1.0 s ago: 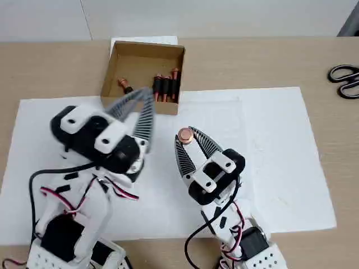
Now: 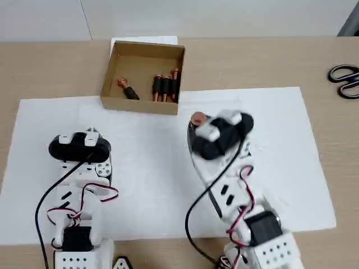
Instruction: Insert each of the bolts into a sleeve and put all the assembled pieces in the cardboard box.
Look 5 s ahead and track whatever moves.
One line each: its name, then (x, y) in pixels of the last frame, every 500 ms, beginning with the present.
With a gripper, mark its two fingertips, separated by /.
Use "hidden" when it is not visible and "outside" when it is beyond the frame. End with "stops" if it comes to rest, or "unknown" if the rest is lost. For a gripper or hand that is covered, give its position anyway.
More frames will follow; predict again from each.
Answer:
copper-colored bolt in black sleeve: (197, 124) hidden hidden (154, 54) hidden hidden hidden hidden hidden hidden hidden
left gripper: (89, 129)/(93, 128) (90, 137)/(95, 136) (91, 148)/(96, 147) (92, 151)/(98, 150) stops
right gripper: (190, 124)/(204, 117) (174, 80)/(188, 74) (158, 57)/(171, 52) (149, 55)/(160, 51) (141, 68)/(152, 64) (142, 84)/(153, 82) (141, 86)/(153, 83) (140, 88)/(154, 84) (140, 90)/(154, 86) (144, 94)/(159, 89) (160, 103)/(174, 97)

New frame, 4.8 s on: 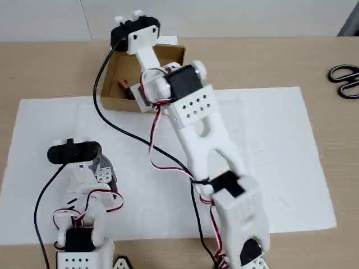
right gripper: (147, 97)/(162, 91) (179, 112)/(194, 106) (220, 127)/(234, 124) (232, 141)/(241, 140) (231, 159)/(238, 157) (230, 167)/(236, 165) stops

